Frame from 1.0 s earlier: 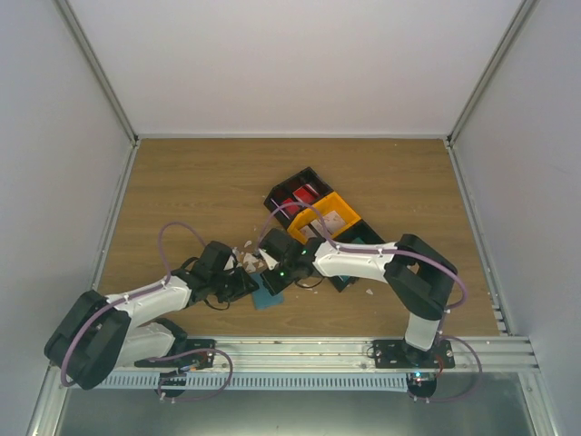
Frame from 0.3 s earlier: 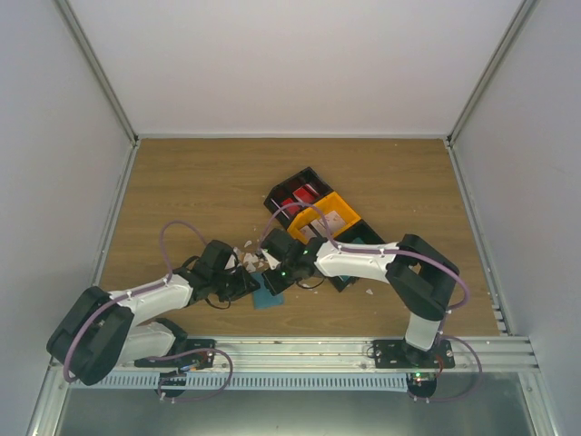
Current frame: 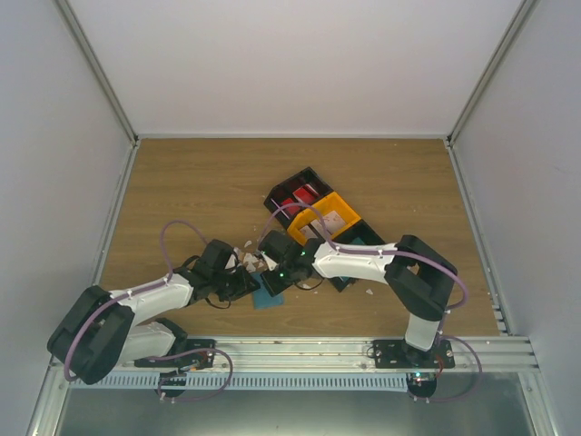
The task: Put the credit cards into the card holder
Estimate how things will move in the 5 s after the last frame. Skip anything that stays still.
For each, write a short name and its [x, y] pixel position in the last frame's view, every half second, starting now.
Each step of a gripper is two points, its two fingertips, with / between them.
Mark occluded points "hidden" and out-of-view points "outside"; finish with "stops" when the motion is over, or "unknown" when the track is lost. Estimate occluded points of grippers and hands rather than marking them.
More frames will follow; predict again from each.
robot's right gripper: [267, 288]/[267, 288] [267, 288]/[267, 288] [263, 292]/[263, 292] [258, 294]/[264, 292] [259, 277]/[267, 274] [264, 287]/[275, 283] [269, 289]/[278, 286] [272, 289]/[278, 287] stops

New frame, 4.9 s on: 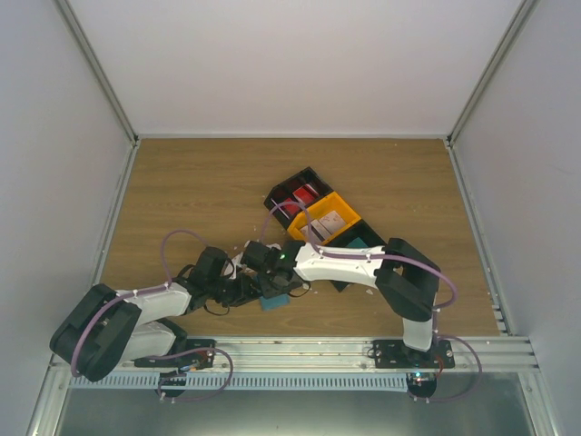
robot's left gripper: [259, 295]/[265, 292] [260, 295]/[264, 293] [260, 295]/[264, 293] [260, 295]/[264, 293] [260, 295]/[263, 293] [260, 295]/[263, 293] [260, 295]/[263, 293] [260, 295]/[264, 293] [260, 295]/[263, 293] [257, 293]/[264, 290] [237, 248]/[261, 243]
robot's right gripper: [275, 287]/[275, 287] [273, 288]/[274, 288] [271, 288]/[274, 287] [272, 287]/[273, 287] [270, 289]/[274, 288] [272, 288]/[273, 288] [271, 286]/[271, 286] [271, 288]/[271, 288] [271, 288]/[271, 288] [265, 284]/[272, 283] [289, 242]/[309, 240]

